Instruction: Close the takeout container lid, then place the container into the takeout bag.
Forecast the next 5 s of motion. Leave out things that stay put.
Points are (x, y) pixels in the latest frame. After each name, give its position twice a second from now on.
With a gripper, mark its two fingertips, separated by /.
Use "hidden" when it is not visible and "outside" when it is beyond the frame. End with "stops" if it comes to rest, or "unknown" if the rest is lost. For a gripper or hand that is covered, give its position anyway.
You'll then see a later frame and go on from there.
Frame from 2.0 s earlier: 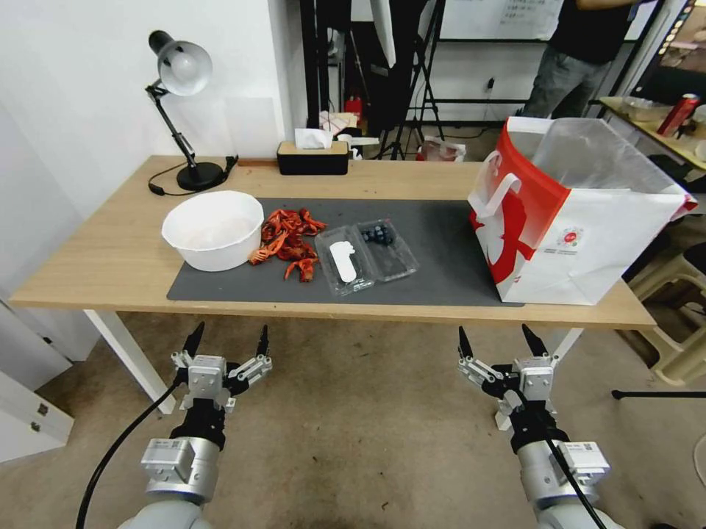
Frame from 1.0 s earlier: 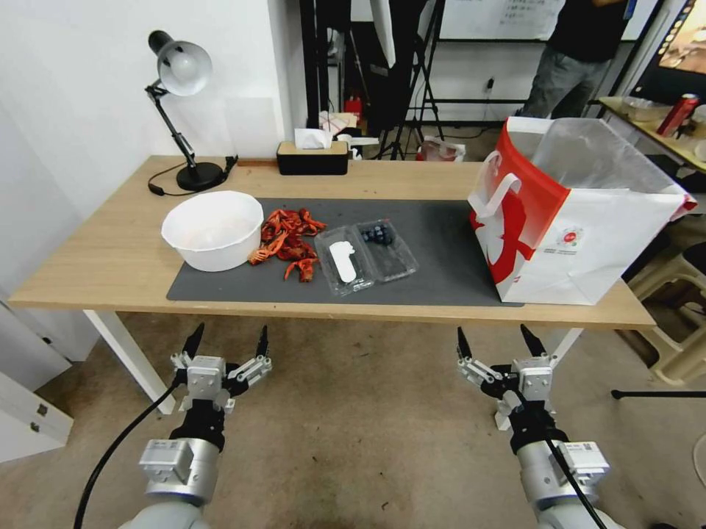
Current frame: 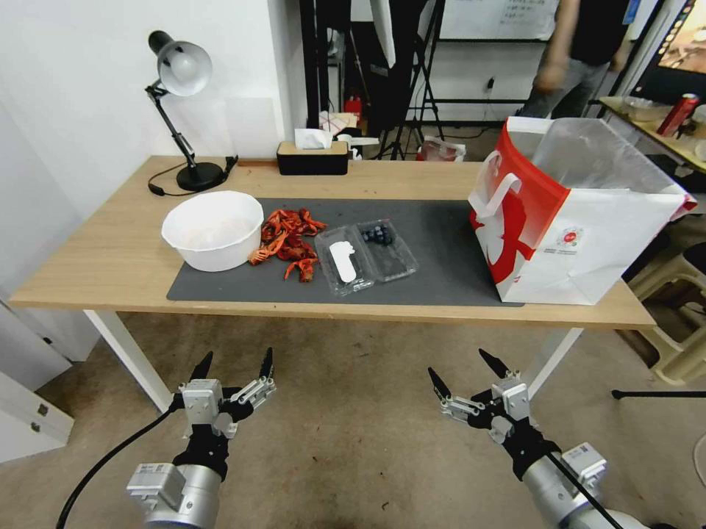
clear plastic takeout container: (366, 257) (366, 257) (366, 257) (366, 257) (366, 257) (366, 257) (366, 257) (368, 258) (371, 260) (376, 262) (378, 267)
robot's left gripper: (215, 353)/(272, 349) (220, 356)/(274, 353) (232, 355)/(285, 353) (229, 355)/(282, 353) (229, 360)/(281, 358) (229, 362)/(282, 360) (231, 362)/(284, 360) (231, 362)/(284, 360) (232, 361)/(285, 359) stops
robot's right gripper: (479, 351)/(430, 370) (475, 320)/(428, 339) (466, 261)/(421, 269) (438, 242)/(394, 246) (441, 232)/(398, 239) (437, 241)/(396, 252) (441, 247)/(401, 258) (442, 249)/(402, 260) (450, 255)/(408, 265) (456, 265)/(414, 275) (457, 273)/(413, 281)

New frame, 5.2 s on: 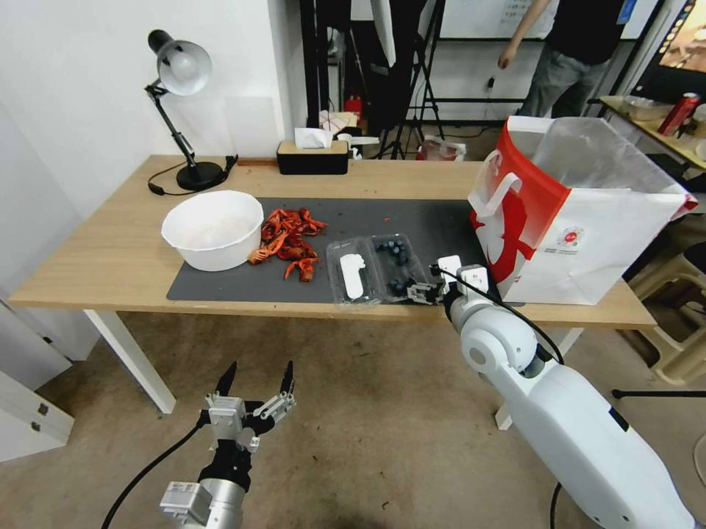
robot's left gripper: (238, 364)/(291, 363) (239, 366)/(292, 365) (246, 364)/(298, 363) (256, 360)/(306, 356) (291, 342)/(328, 325) (331, 323)/(355, 293) (373, 322)/(398, 291) (388, 321)/(415, 293) (380, 311)/(406, 283) stops
robot's right gripper: (455, 271)/(411, 279) (452, 263)/(407, 267) (448, 237)/(404, 252) (487, 300)/(441, 316) (487, 332)/(443, 347) (483, 338)/(438, 354) (481, 345)/(437, 361) (480, 349)/(435, 365) stops

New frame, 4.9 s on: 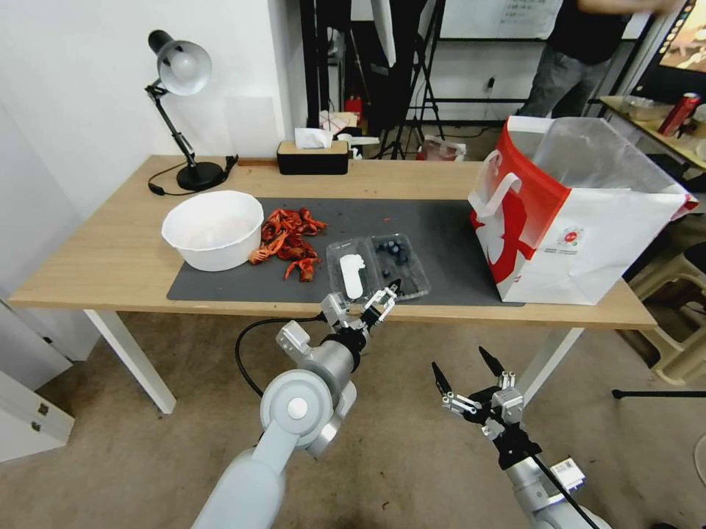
clear plastic takeout container: (377, 269) (377, 269) (376, 267) (375, 261) (377, 253) (381, 251) (388, 249) (397, 249) (405, 250) stops
robot's left gripper: (376, 312)/(401, 283) (373, 310)/(397, 281) (365, 302)/(387, 272) (362, 289)/(382, 258) (357, 270)/(375, 239) (360, 260)/(379, 233) (368, 250)/(388, 227) (377, 249)/(401, 237) (391, 256)/(418, 261) (402, 248)/(430, 258) (413, 238)/(437, 238)

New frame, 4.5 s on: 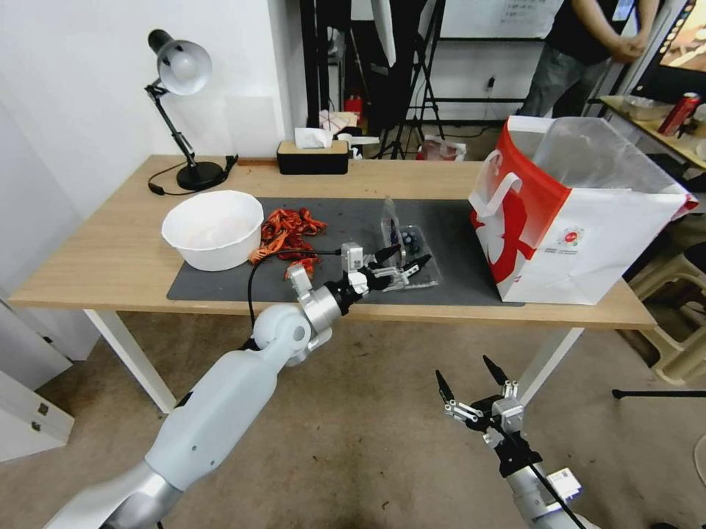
robot's left gripper: (402, 248)/(430, 258) (413, 238)/(437, 238) (422, 239)/(430, 235) (428, 250)/(428, 250) (412, 264)/(412, 264) (409, 263)/(410, 263) (409, 262)/(409, 262) (412, 263)/(412, 263) (406, 259)/(406, 259) stops
robot's right gripper: (483, 358)/(438, 373) (485, 358)/(440, 372) (486, 363)/(440, 378) (485, 363)/(439, 379) (485, 335)/(440, 348) (485, 276)/(459, 258) (472, 247)/(451, 218) (455, 251)/(423, 232) (441, 248)/(408, 238) (437, 255)/(403, 245) (429, 258)/(400, 246)

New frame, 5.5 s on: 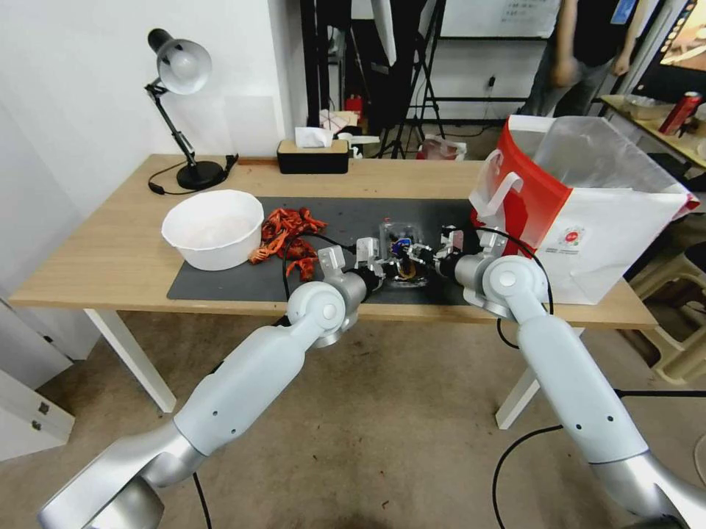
clear plastic takeout container: (404, 255) (406, 256) (409, 257) (405, 252) (411, 251) (417, 250) (453, 170) (541, 94) (597, 94) hidden hidden
robot's left gripper: (406, 256)/(407, 256) (405, 252)/(405, 252) (383, 230)/(383, 230) (318, 256)/(325, 257) (258, 288)/(292, 293) (240, 326)/(289, 329) (243, 334)/(292, 337) stops
robot's right gripper: (413, 256)/(401, 250) (409, 255)/(409, 254) (413, 253)/(413, 253) (408, 245)/(408, 245) (407, 244)/(406, 244) (421, 244)/(420, 244) (440, 162)/(440, 162) (582, 64)/(581, 64) (611, 102)/(609, 102) (614, 133)/(582, 124) (560, 104)/(507, 102)

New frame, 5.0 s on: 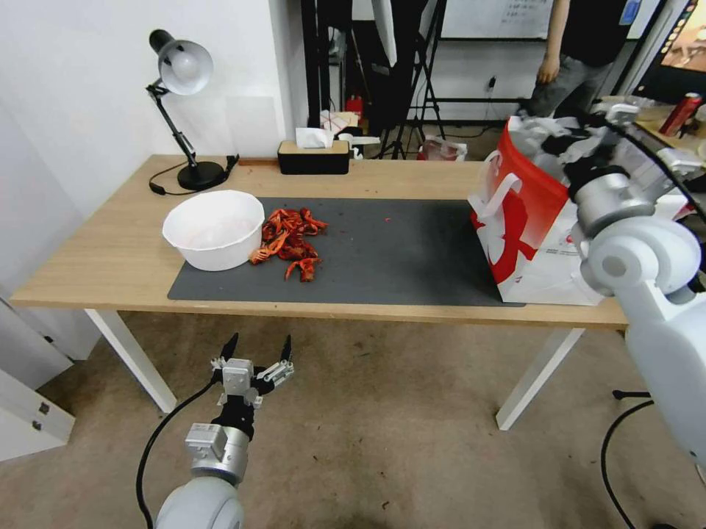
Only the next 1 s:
robot's right gripper: (560, 104)/(507, 102) (508, 211)/(459, 224) (527, 314)/(476, 318)

